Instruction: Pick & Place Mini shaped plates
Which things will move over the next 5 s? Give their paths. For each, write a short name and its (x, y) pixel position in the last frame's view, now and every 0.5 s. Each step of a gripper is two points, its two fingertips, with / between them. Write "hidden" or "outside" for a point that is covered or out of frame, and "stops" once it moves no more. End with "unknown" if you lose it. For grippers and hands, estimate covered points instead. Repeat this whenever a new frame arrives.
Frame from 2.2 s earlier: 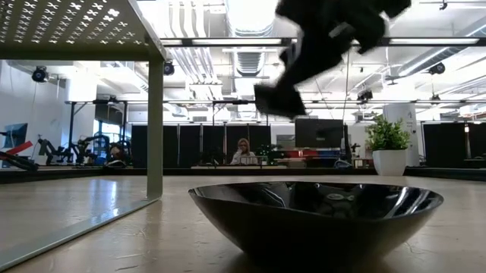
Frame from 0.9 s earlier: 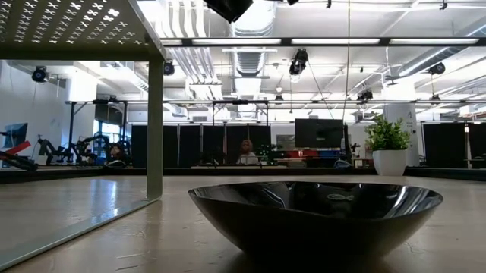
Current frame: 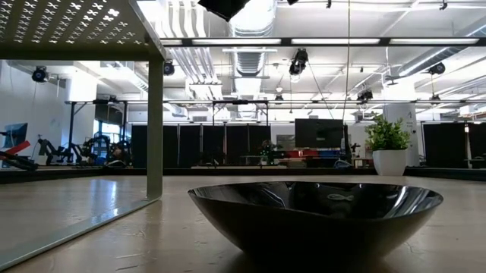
robot's right gripper: outside outside outside outside outside outside outside outside (359, 35)/(334, 48) (367, 112)/(335, 120) (312, 118)/(288, 129)

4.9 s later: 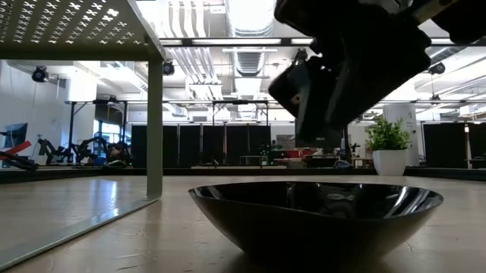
glossy black rounded dish: (316, 221) (315, 221) (314, 221) (306, 214) (295, 202) (279, 37) (261, 3) (255, 2) (253, 1) stops
robot's right gripper: (334, 125)/(309, 136) (274, 139)/(251, 146) (273, 178)/(254, 182) (285, 190)/(269, 193) (281, 176)/(281, 176) (297, 22)/(297, 22) (284, 4)/(284, 4) outside outside outside outside

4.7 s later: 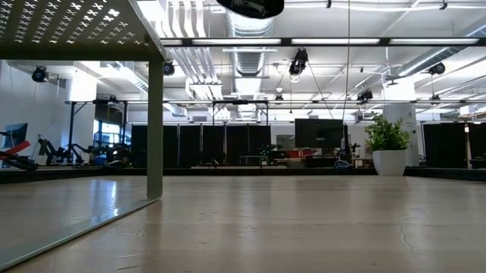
glossy black rounded dish: (250, 0) (249, 0) (245, 0) (235, 0) (215, 0) hidden hidden hidden hidden hidden hidden

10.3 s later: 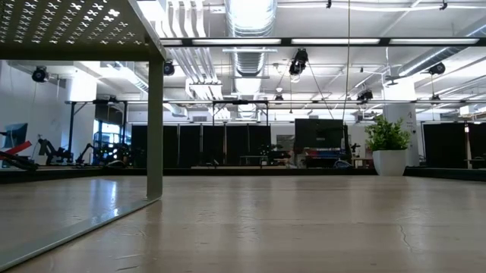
robot's left gripper: outside outside outside outside outside outside outside outside outside outside (63, 28)/(63, 28)
robot's right gripper: outside outside outside outside outside outside outside outside outside outside (424, 16)/(424, 16)

